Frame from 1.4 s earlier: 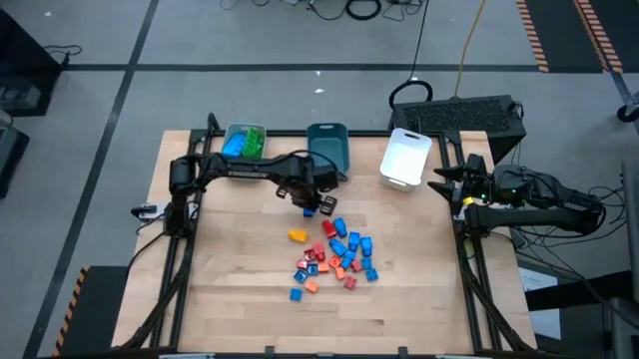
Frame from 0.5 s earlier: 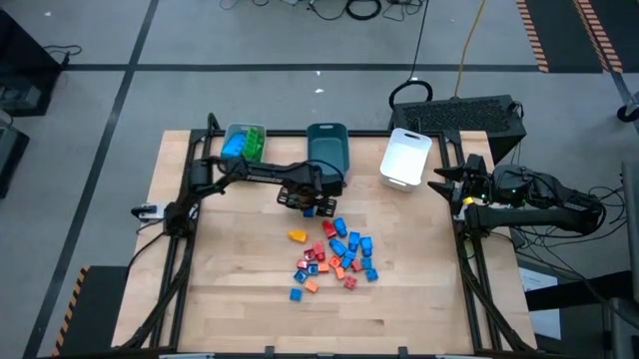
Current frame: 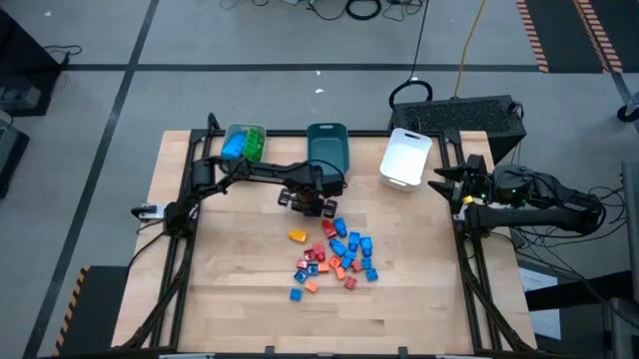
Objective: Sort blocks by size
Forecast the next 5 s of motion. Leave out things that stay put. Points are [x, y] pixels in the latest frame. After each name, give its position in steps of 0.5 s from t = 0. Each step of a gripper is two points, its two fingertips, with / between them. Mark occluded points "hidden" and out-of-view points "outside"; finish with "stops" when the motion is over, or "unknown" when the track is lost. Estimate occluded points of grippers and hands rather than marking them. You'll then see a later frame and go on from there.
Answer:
blue block: [339, 227] [339, 227] [339, 227] [339, 227] [339, 227] [339, 227] [339, 227] [339, 227] [340, 227] [337, 200] [333, 166]
robot's left gripper: [306, 213]/[313, 215] [336, 200]/[343, 202] [328, 153]/[335, 155] [320, 153]/[335, 159] [332, 206]/[326, 223] [346, 209]/[338, 225] [351, 214]/[341, 229] [347, 216]/[338, 230] [344, 214]/[338, 225] [344, 214]/[340, 221] [338, 148]/[342, 154]

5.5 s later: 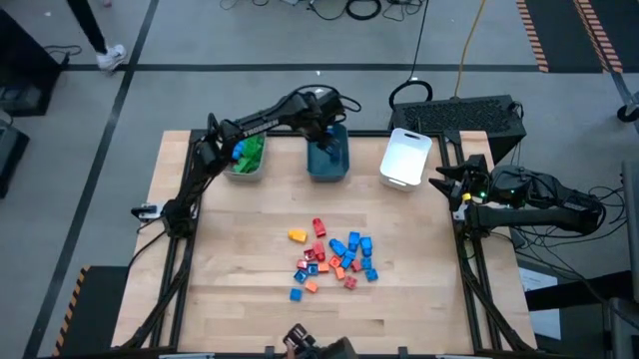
blue block: [329, 133] [319, 150] [321, 150] [321, 150] [321, 150] [321, 150] [321, 150] hidden hidden [326, 145] [326, 145]
red block: [318, 227] [318, 227] [318, 227] [318, 228] [318, 228] [318, 228] hidden hidden [316, 168] hidden [321, 168]
robot's left gripper: [317, 138]/[326, 145] [310, 174]/[312, 190] [331, 212]/[322, 228] [325, 216]/[315, 230] [319, 222]/[309, 235] [322, 219]/[315, 230] [322, 207]/[319, 215] [327, 149]/[332, 155] [322, 145]/[331, 158] [353, 198]/[353, 216] [348, 207]/[357, 222]

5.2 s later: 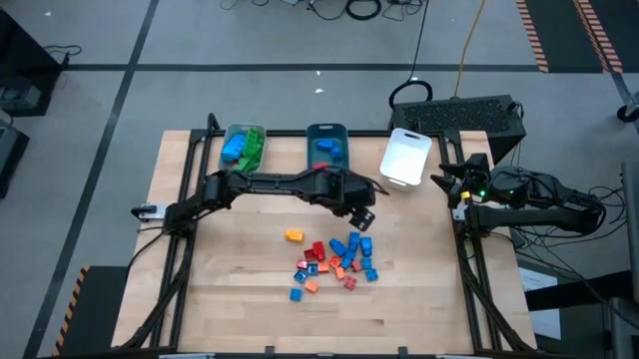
blue block: [353, 241] [353, 241] [353, 242] [352, 242] hidden hidden hidden [335, 168] stops
robot's left gripper: [345, 208]/[360, 218] [346, 231]/[362, 239] [344, 234]/[361, 241] [349, 235]/[356, 238] [353, 209]/[361, 213] [329, 157]/[337, 159] [340, 160]/[356, 170] [379, 220]/[373, 240] [384, 232]/[374, 250] [381, 232]/[370, 248] [375, 232]/[364, 247]

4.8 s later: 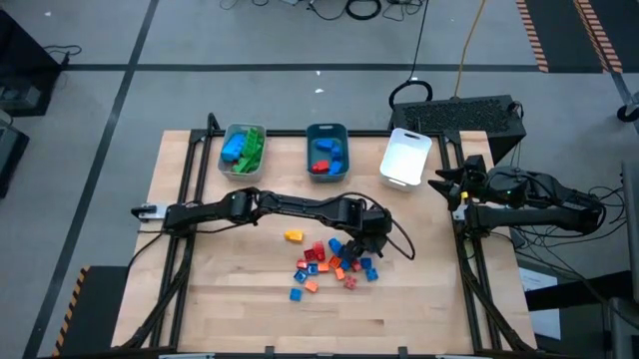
robot's left gripper: [377, 232]/[366, 247] [373, 235]/[365, 246] [368, 214]/[368, 222] [333, 143]/[339, 149] [323, 147]/[333, 158] [336, 219]/[331, 236] [351, 238]/[342, 253] [350, 241]/[340, 255] [344, 239]/[334, 252] [332, 238]/[323, 252] [296, 213]/[292, 230]

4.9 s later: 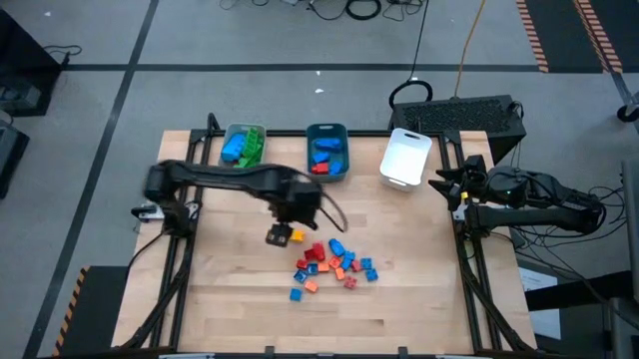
blue block: [336, 246] hidden hidden hidden hidden hidden hidden hidden hidden [315, 147] [315, 147]
robot's left gripper: [295, 216]/[290, 232] [331, 235]/[327, 252] [339, 237]/[330, 252] [341, 237]/[331, 250] [344, 238]/[335, 249] [345, 238]/[340, 245] [351, 160]/[356, 168] [319, 139]/[330, 148] [323, 199]/[324, 215] [303, 230]/[301, 247] [294, 232]/[293, 248]

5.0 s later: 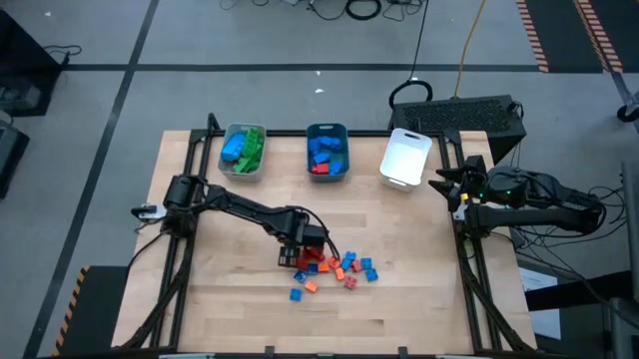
robot's left gripper: [294, 231]/[293, 247] [307, 228]/[307, 236] [325, 143]/[330, 149] [323, 144]/[332, 156] [328, 222]/[330, 239] [322, 235]/[315, 251] [323, 236]/[314, 250] [321, 241]/[312, 254] [325, 239]/[316, 253] [326, 227]/[319, 242] [330, 236]/[326, 252]

